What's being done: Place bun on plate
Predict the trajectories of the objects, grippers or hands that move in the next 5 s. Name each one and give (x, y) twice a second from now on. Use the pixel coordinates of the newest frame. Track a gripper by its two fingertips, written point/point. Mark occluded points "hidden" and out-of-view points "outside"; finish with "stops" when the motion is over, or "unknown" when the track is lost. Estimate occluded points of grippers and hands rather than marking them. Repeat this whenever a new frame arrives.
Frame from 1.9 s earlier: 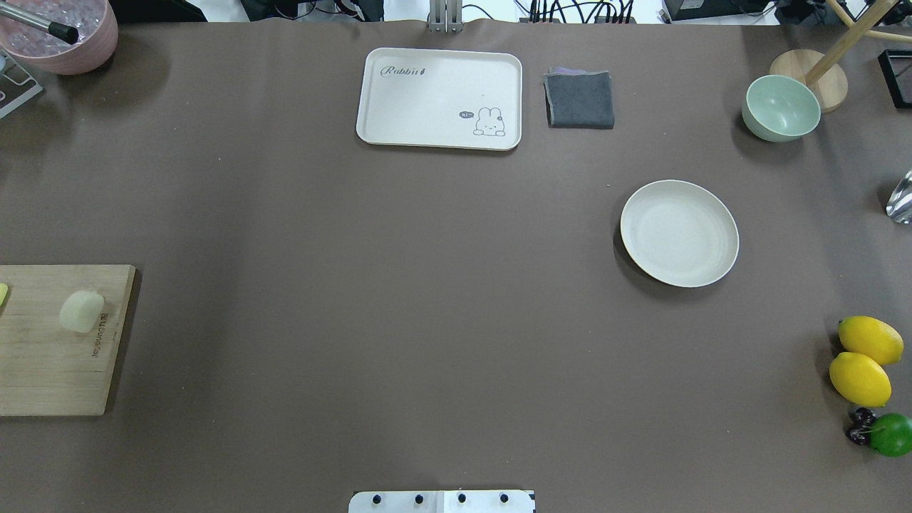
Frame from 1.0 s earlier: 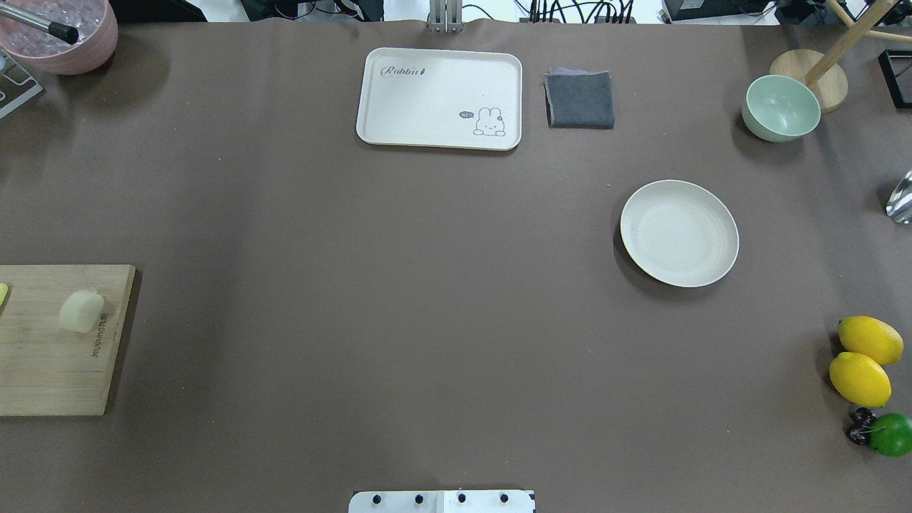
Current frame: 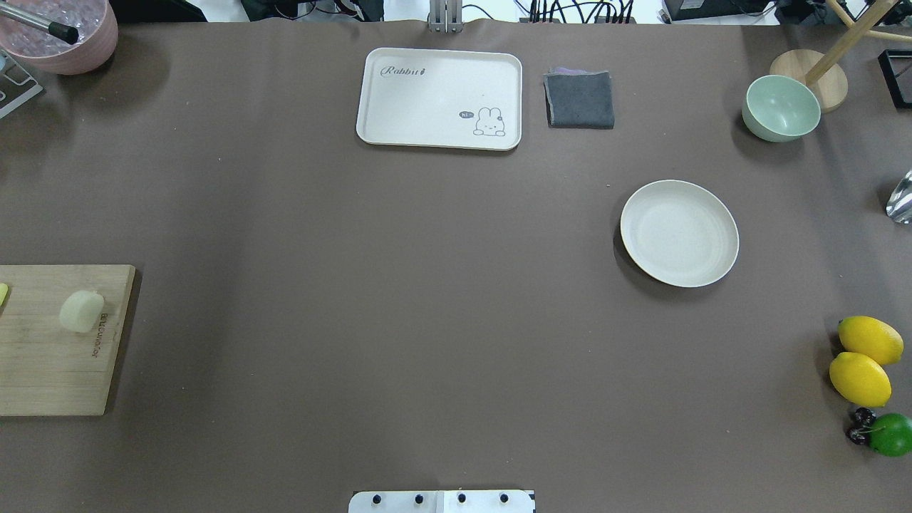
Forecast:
robot's right gripper: outside outside outside outside outside (874, 197)/outside (795, 206)/(840, 206) (731, 227)/(774, 226) (718, 242)/(754, 241) (728, 243)/(734, 243) (736, 224)/(738, 224)

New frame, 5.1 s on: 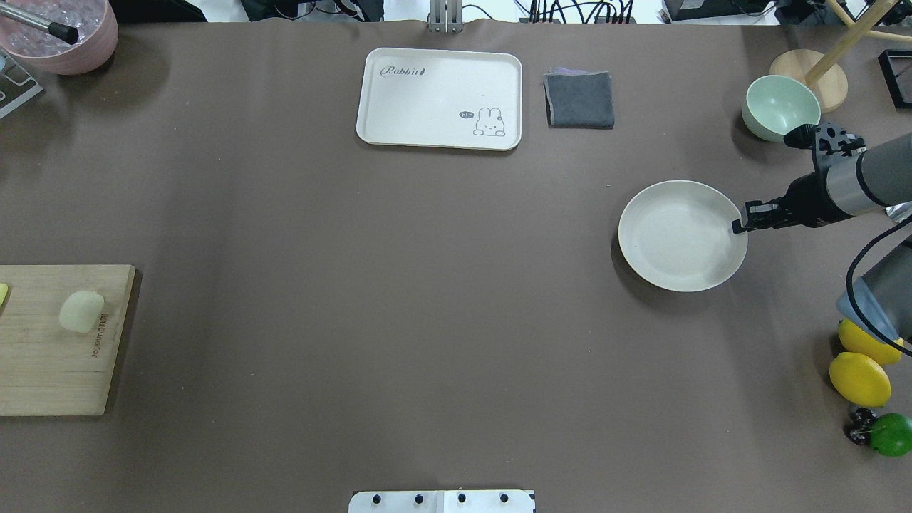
round white plate: (683, 235) (602, 213) (477, 251) (419, 277) stops
robot's left gripper: outside outside outside outside outside outside (22, 200)/(73, 205) (49, 253)/(98, 263) (43, 283)/(90, 295) (44, 290)/(89, 305) (46, 293)/(89, 309)
robot's right gripper: (737, 220)/(739, 220) (669, 208)/(671, 208) (534, 255)/(537, 255) (474, 279)/(477, 280) (478, 267)/(483, 268) (496, 234)/(541, 244) (588, 190)/(637, 202) (624, 186)/(673, 197) stops

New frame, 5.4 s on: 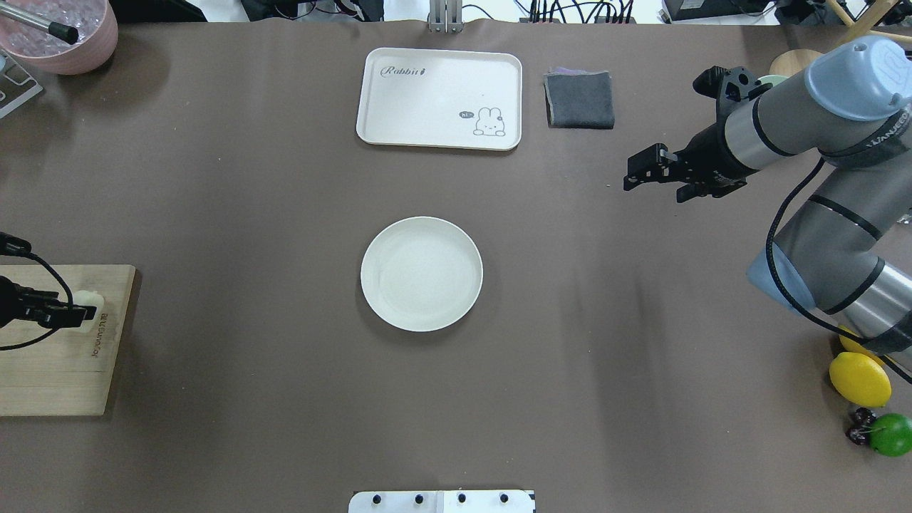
pale white bun: (81, 311) (81, 311) (80, 298) (97, 243) (207, 226) (319, 210) hidden hidden hidden (406, 295) (406, 295)
robot's left gripper: (54, 298)/(93, 314) (73, 304)/(85, 309) (75, 297)/(79, 299) (94, 241)/(99, 242) (232, 175)/(236, 175) (352, 211)/(358, 210) (399, 261)/(414, 260) (417, 295)/(438, 295) (425, 291)/(446, 291) (370, 207)/(412, 206) (222, 124)/(282, 130)
robot's right gripper: (625, 186)/(674, 196) (625, 186)/(674, 196) (625, 185)/(674, 195) (628, 184)/(677, 195) (632, 184)/(681, 195) (635, 183)/(684, 195) (639, 183)/(688, 194) (646, 185)/(695, 196) (646, 186)/(695, 197) (674, 176)/(723, 185) (794, 173)/(846, 176)

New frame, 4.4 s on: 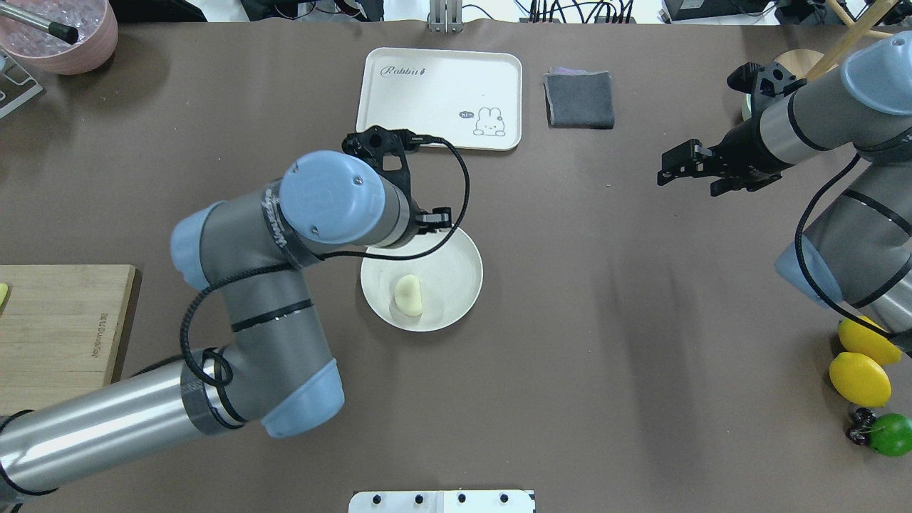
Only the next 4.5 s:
robot's left gripper: (396, 230)/(431, 228) (255, 141)/(314, 145) (108, 92)/(172, 103) outside/(3, 103) outside outside outside outside outside outside
robot's right gripper: (661, 180)/(710, 190) (759, 170)/(809, 174) outside outside outside outside outside outside outside outside

